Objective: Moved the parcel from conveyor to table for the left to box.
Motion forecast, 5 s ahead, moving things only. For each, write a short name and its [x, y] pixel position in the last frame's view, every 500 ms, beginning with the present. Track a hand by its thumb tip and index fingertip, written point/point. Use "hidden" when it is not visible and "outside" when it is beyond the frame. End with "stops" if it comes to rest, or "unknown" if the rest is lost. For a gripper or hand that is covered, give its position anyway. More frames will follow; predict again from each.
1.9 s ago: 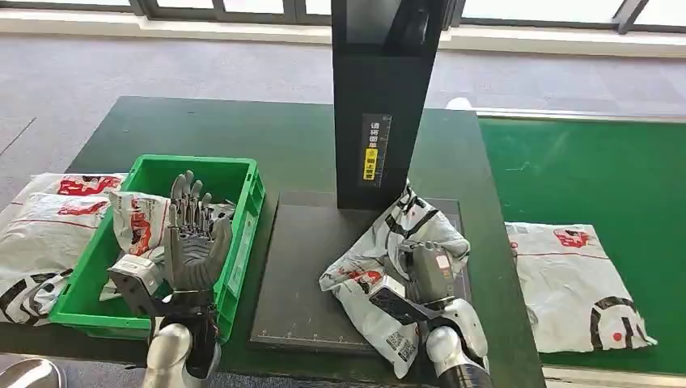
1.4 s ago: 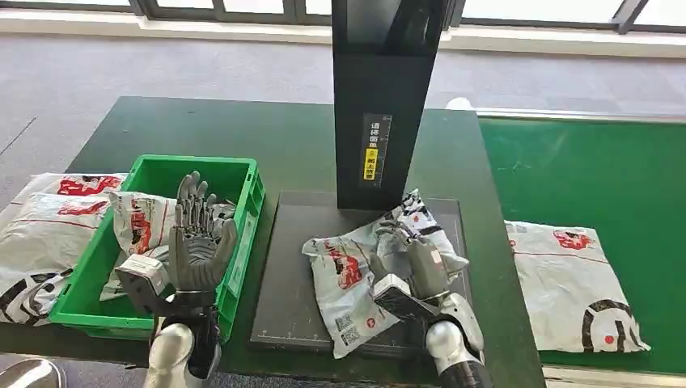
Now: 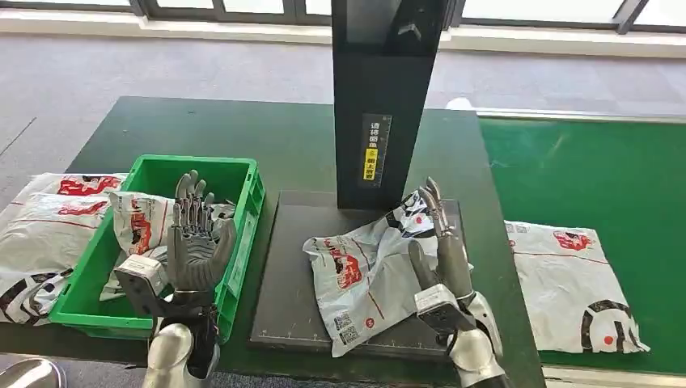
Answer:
white printed plastic parcel: [376, 270] [376, 270] [376, 270] [376, 270] [378, 269] [380, 268] [380, 265] [377, 258] [373, 250] [353, 232] [307, 206]
left robot hand: [229, 221]/[210, 193] [254, 229]/[233, 193] [279, 237]/[256, 194] [303, 245]/[279, 194] [315, 251]/[299, 205] [327, 256]/[320, 215] [334, 258]/[330, 222] [333, 254]/[325, 223] [333, 250]/[320, 224] [314, 238]/[299, 213] [270, 218]/[250, 193]
right robot hand: [414, 242]/[421, 188] [429, 234]/[453, 185] [444, 227]/[486, 183] [459, 219]/[518, 180] [463, 218]/[520, 182] [468, 218]/[522, 183] [471, 218]/[523, 185] [471, 220]/[523, 188] stops

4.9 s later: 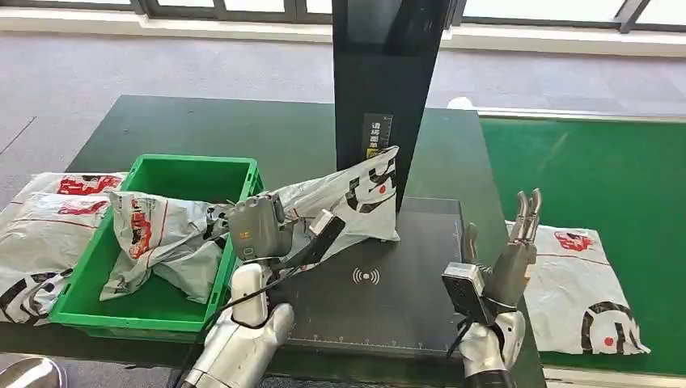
white printed plastic parcel: [327, 212] [227, 180] [150, 200] [135, 205] [152, 209] [171, 222] [177, 229] stops
left robot hand: [290, 223]/[273, 197] [189, 197]/[156, 177] [90, 231]/[50, 213] [72, 239]/[30, 222] [111, 230]/[71, 223] [127, 225]/[65, 206] [80, 214]/[11, 196] [84, 217]/[28, 206] [135, 211]/[100, 193] [186, 204]/[172, 181] [199, 203]/[191, 173]
right robot hand: [472, 224]/[522, 192] [476, 226]/[528, 197] [479, 227]/[531, 198] [479, 228]/[532, 199] [479, 230]/[531, 200] [478, 232]/[528, 201] [476, 232]/[521, 200] [487, 232]/[521, 196] [516, 245]/[553, 214] [544, 259]/[585, 232] [550, 276]/[589, 255]

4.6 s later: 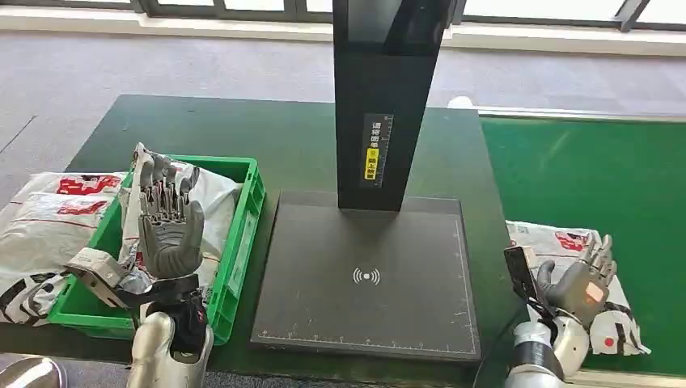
white printed plastic parcel: [568, 289] [570, 290] [571, 291] [570, 290] [569, 277] [595, 253] [622, 229] [611, 217] [521, 209] [468, 212] [439, 223]
left robot hand: [196, 203]/[187, 178] [199, 203]/[192, 172] [202, 204]/[196, 167] stops
right robot hand: [550, 262]/[592, 236] [550, 280]/[588, 260] [554, 297]/[590, 281] [567, 308]/[605, 291] [565, 308]/[596, 297] [590, 292]/[627, 280] [614, 276]/[658, 263] [613, 264]/[650, 250] [541, 251]/[566, 232] [499, 246]/[516, 226] [476, 248]/[488, 229]

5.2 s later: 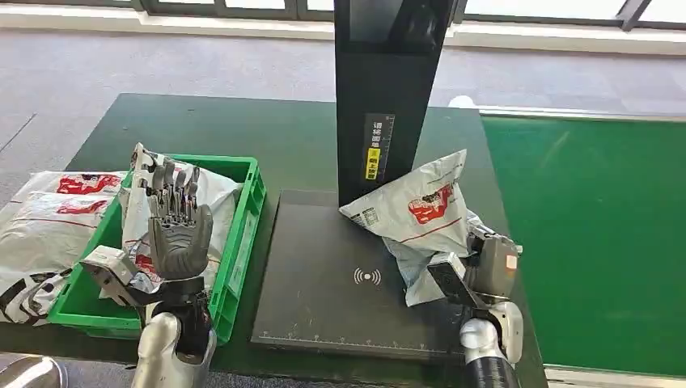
white printed plastic parcel: [428, 227] [414, 233] [401, 239] [388, 244] [363, 251] [341, 257] [337, 258] [335, 269] stops
left robot hand: [206, 206]/[196, 168] [208, 206]/[196, 173] [209, 206]/[197, 177] [211, 207]/[197, 181] [213, 208]/[199, 185] [214, 209]/[200, 187] [213, 209]/[199, 188] [213, 209]/[198, 188] [235, 212]/[213, 188] [279, 230]/[255, 191] [314, 250]/[294, 196]
right robot hand: [467, 249]/[477, 229] [449, 254]/[460, 233] [431, 259]/[443, 237] [413, 265]/[427, 241] [393, 267]/[402, 241] [375, 263]/[381, 227] [375, 245]/[388, 205] [381, 239]/[390, 201] [418, 230]/[440, 190] [467, 219]/[515, 184] [503, 214]/[568, 185]

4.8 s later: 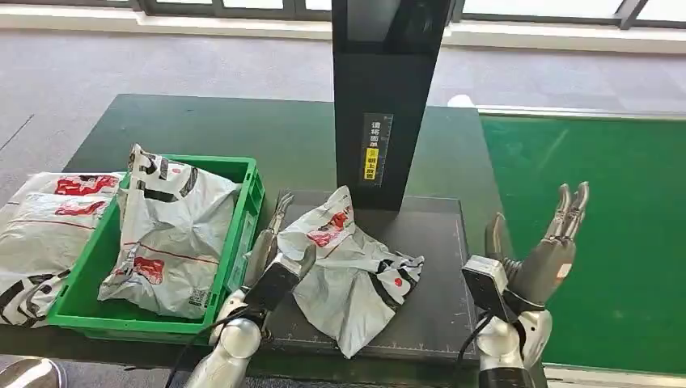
white printed plastic parcel: [334, 271] [335, 271] [339, 272] [341, 276] [338, 278] [311, 222] [200, 159] [134, 153] [115, 185] [112, 204] [118, 214]
left robot hand: [312, 248]/[290, 194] [318, 254]/[299, 199] [324, 269]/[311, 221] [327, 268]/[318, 237] [327, 270]/[312, 240] [281, 233]/[260, 204] [163, 205]/[113, 177] [96, 216]/[41, 197] [96, 237]/[47, 221] [104, 247]/[59, 233] [102, 245]/[53, 230]
right robot hand: [498, 213]/[565, 184] [509, 215]/[573, 187] [513, 215]/[576, 187] [512, 214]/[575, 187] [513, 217]/[578, 189] [514, 219]/[579, 192] [516, 217]/[580, 191] [516, 217]/[582, 191] [522, 220]/[587, 195] stops

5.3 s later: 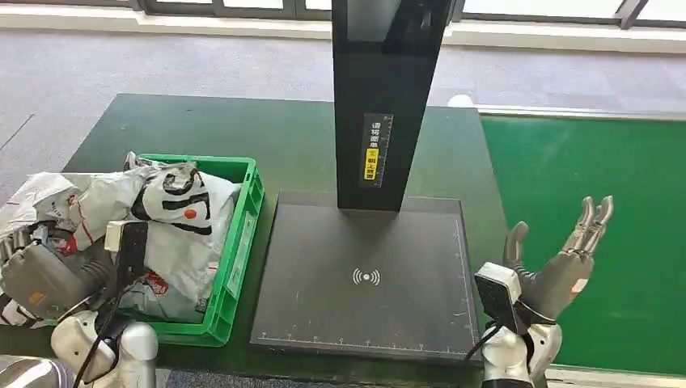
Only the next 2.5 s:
white printed plastic parcel: [124, 222] [108, 215] [100, 216] [114, 255] [111, 283] [111, 283]
left robot hand: [99, 242]/[45, 225] [96, 237]/[38, 224] [90, 229]/[26, 222] [83, 217]/[8, 206] [91, 216]/[12, 190] [91, 221]/[18, 190]
right robot hand: [523, 223]/[587, 197] [520, 224]/[584, 198] [518, 225]/[581, 199] [516, 226]/[578, 200] [511, 227]/[572, 201] [508, 229]/[567, 203]

